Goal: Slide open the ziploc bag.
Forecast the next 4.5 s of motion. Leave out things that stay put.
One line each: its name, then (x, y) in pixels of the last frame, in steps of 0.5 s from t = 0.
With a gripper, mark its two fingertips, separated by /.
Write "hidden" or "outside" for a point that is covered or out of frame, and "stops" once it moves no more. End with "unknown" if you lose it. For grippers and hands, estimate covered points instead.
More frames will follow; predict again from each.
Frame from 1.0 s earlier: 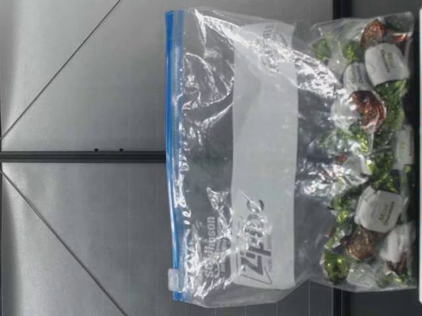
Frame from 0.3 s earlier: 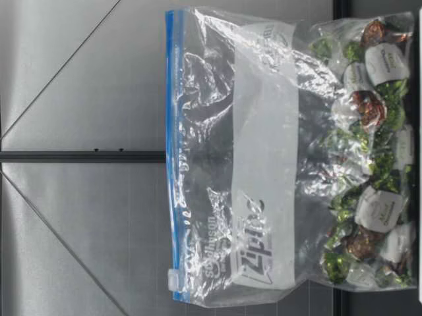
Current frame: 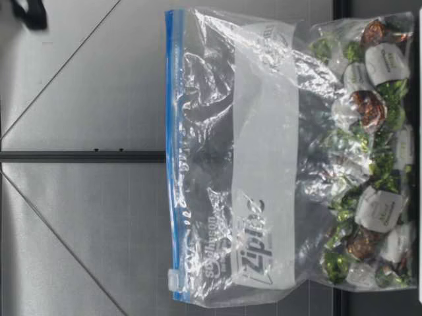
clear ziploc bag of candies: (289, 157) (289, 157) (289, 157) (289, 156) (290, 157) (293, 160) (298, 161) stops
left gripper: outside (67, 261)/(86, 248) (138, 284)/(152, 267) (166, 288)/(177, 271) (175, 274)/(180, 265) (185, 199)/(186, 196) (199, 93)/(196, 97) (200, 30)/(194, 38) (198, 28)/(193, 36) (205, 28)/(197, 38)
right gripper: outside (181, 310)/(201, 307) (196, 286)/(206, 288) (200, 286)/(203, 289) (200, 287)/(202, 290) (196, 290)/(199, 293) (207, 291)/(210, 294) (207, 291)/(210, 294) (205, 291)/(208, 294) (189, 293)/(201, 300)

